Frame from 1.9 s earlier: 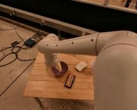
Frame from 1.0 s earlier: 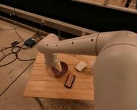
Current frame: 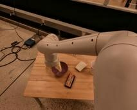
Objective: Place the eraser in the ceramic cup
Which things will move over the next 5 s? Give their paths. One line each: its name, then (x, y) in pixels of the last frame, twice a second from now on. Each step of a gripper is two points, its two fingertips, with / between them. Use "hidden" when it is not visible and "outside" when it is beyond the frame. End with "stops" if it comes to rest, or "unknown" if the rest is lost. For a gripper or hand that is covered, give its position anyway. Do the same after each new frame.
robot's right gripper: (48, 72)/(61, 71) (48, 72)/(61, 71) (48, 72)/(61, 71) (48, 72)/(61, 71) (48, 72)/(61, 71) (48, 72)/(61, 71) (56, 66)/(69, 66) (63, 61)/(74, 63) (68, 60)/(78, 62) (72, 61)/(82, 65) (74, 64)/(84, 68)

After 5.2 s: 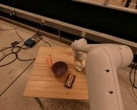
white block eraser: (81, 66) (81, 66) (81, 66) (80, 66) (79, 65) (78, 61) (77, 58) (79, 59) (78, 59) (77, 58) (79, 57)
robot's right gripper: (75, 64)/(84, 68) (76, 64)/(85, 68) (77, 65)/(86, 69) (78, 66)/(84, 69) (79, 64)/(80, 64) (78, 58)/(78, 59) (77, 57)/(78, 57) (77, 58)/(78, 58) (75, 57)/(76, 57) (75, 57)/(76, 57) (77, 56)/(78, 55)

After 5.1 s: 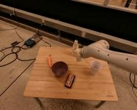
white block eraser: (79, 56) (84, 56) (90, 56) (92, 57) (95, 60) (96, 61) (96, 62) (96, 62) (95, 64) (95, 67) (95, 68)
robot's right gripper: (78, 55)/(79, 55) (84, 56)/(84, 55) (89, 55)/(90, 55) (92, 56)/(92, 56) (94, 59)/(95, 59) (94, 61)/(95, 61) (93, 62)/(96, 61) (89, 64)/(100, 59) stops

